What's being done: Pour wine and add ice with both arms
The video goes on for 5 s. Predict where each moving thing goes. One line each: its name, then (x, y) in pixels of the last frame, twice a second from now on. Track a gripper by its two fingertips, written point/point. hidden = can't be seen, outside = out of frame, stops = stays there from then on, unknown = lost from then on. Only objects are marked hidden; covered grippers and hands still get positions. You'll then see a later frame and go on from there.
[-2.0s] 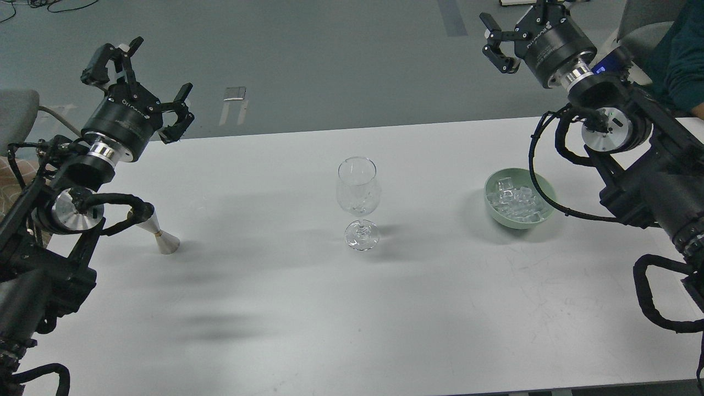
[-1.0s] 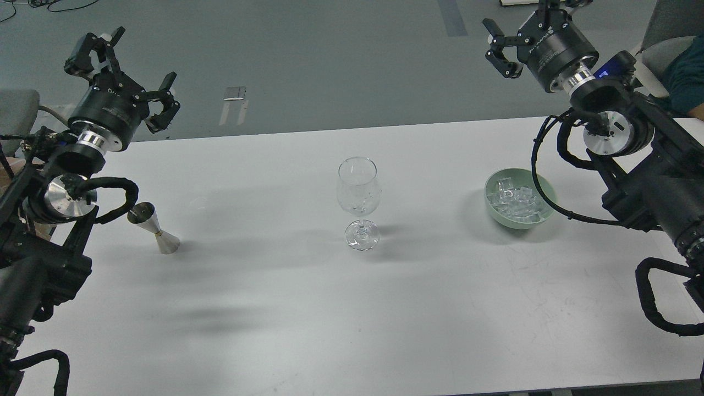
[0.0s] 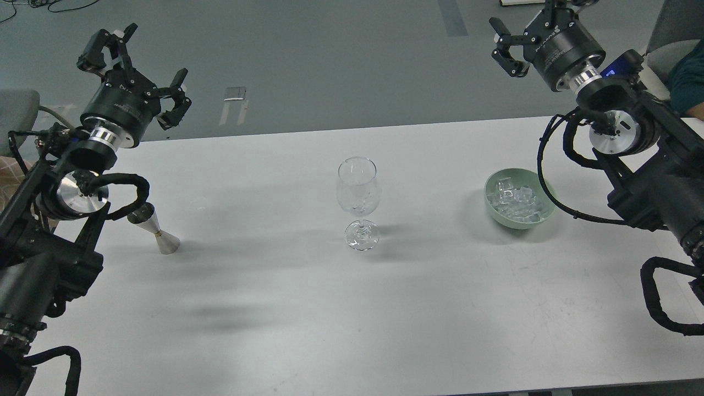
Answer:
robot's left gripper: (134, 29)/(180, 70) (137, 25)/(184, 67) (138, 23)/(185, 65) (137, 22)/(185, 65) (136, 22)/(183, 65) (139, 24)/(186, 66) (136, 19)/(185, 62) (128, 13)/(179, 56) (127, 13)/(178, 56) (118, 16)/(170, 59) (19, 75)/(88, 115)

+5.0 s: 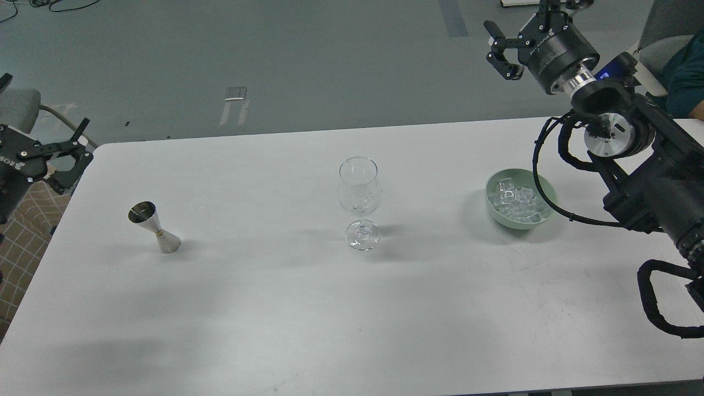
steel jigger: (154, 228) (154, 228) (154, 228) (154, 228) (154, 228) (154, 228) (154, 228) (155, 227) (156, 223) (155, 215) (157, 197)
robot's left gripper: (15, 77)/(85, 117) outside/(66, 244) (76, 255)/(136, 265) (95, 249)/(150, 255) (130, 235)/(179, 243) (143, 216)/(190, 224) (144, 217)/(176, 223) (150, 217)/(171, 220) (157, 215)/(165, 216) (159, 209)/(159, 209) (158, 188)/(158, 188)
robot's right gripper: outside/(488, 24) outside/(481, 33) outside/(483, 40) outside/(484, 41) outside/(480, 48) outside/(480, 48) outside/(481, 47) outside/(481, 47) outside/(481, 46) outside/(481, 46) (508, 6)/(476, 54)

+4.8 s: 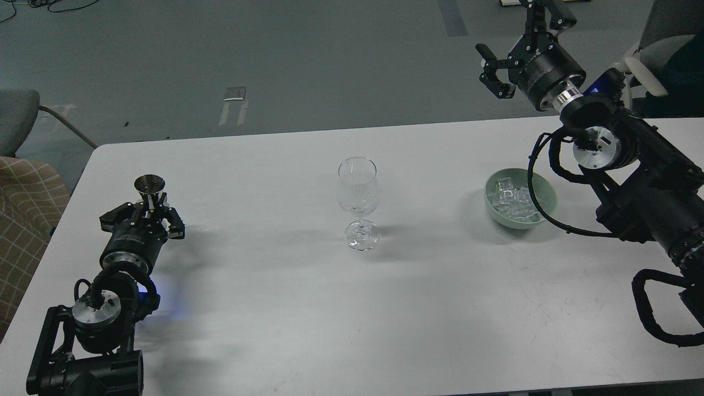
steel jigger: (151, 204) (167, 186) (184, 168) (206, 171) (232, 161) (258, 147) (277, 145) (290, 150) (299, 156) (301, 153) (302, 147)
robot's left gripper: (157, 197)/(157, 197) (164, 172)/(164, 172) (188, 160)/(188, 160) (216, 168)/(216, 168) (235, 160)/(235, 160) (269, 143)/(269, 143) (281, 132)/(281, 132) (297, 142)/(297, 142) (306, 149)/(306, 149) (303, 149)/(303, 149) (305, 140)/(305, 140)

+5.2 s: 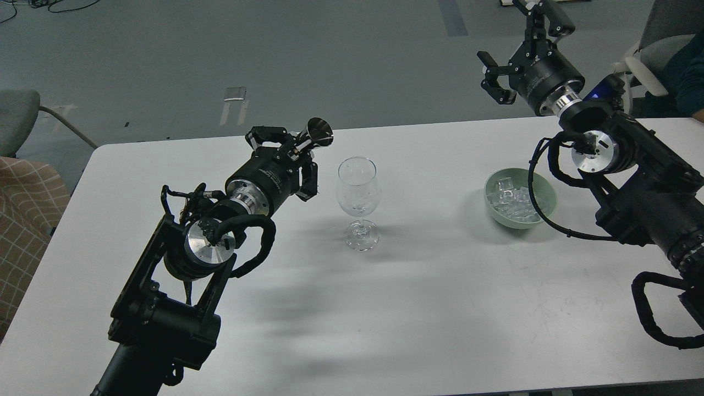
steel jigger: (303, 144) (312, 146) (312, 143) (311, 141) (311, 141) (312, 141) (316, 140) (318, 139) (319, 137) (329, 137) (325, 129)
robot's left gripper: (308, 136)/(308, 136) (318, 138)/(318, 138) (314, 133)/(314, 133) (315, 130)/(315, 130) (315, 130)/(315, 130) (313, 128)/(313, 128) (317, 130)/(317, 130) (314, 126)/(314, 126) (319, 124)/(319, 124) (321, 121)/(321, 121) (325, 112)/(325, 112)

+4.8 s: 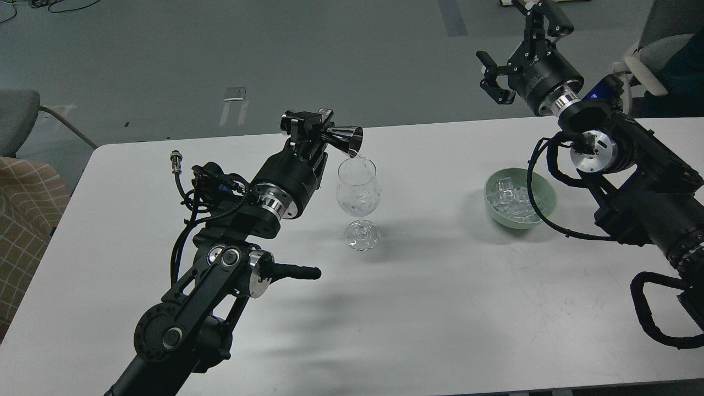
steel jigger: (329, 134) (318, 120) (299, 110) (218, 98) (145, 122) (124, 159) (115, 177) (105, 186) (110, 194) (112, 208) (111, 217)
robot's left gripper: (328, 116)/(328, 116) (319, 105)/(319, 105) (311, 95)/(311, 95) (227, 79)/(227, 79) (149, 127)/(149, 127) (128, 159)/(128, 159) (119, 175)/(119, 175) (108, 184)/(111, 184) (119, 184)/(122, 184) (117, 202)/(121, 202) (110, 212)/(116, 212)
robot's right gripper: (513, 6)/(481, 54) (512, 7)/(480, 55) (511, 9)/(479, 56) (523, 8)/(491, 55) (522, 13)/(490, 60) (516, 15)/(484, 62) (514, 15)/(482, 62) (509, 21)/(478, 68) stops

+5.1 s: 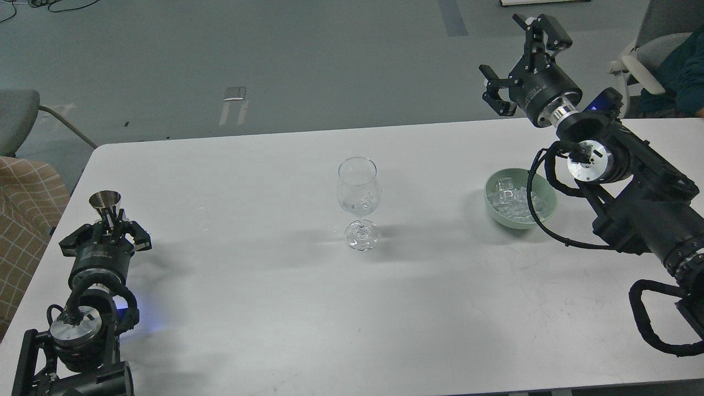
steel jigger: (111, 219) (117, 225) (123, 230) stops
robot's left gripper: (109, 213)/(119, 213) (112, 219)/(127, 218) (108, 218)/(131, 217) (105, 219)/(142, 218) (105, 220)/(155, 219) (100, 235)/(151, 233) (94, 250)/(145, 247) (49, 257)/(104, 248) outside outside outside/(30, 57)
robot's right gripper: (514, 22)/(483, 68) (515, 25)/(484, 71) (513, 26)/(482, 71) (513, 26)/(482, 71) (514, 26)/(483, 71) (514, 26)/(484, 71) (513, 27)/(482, 72) (515, 28)/(484, 74) (514, 29)/(483, 74) (518, 23)/(494, 71) (551, 58)/(556, 96)

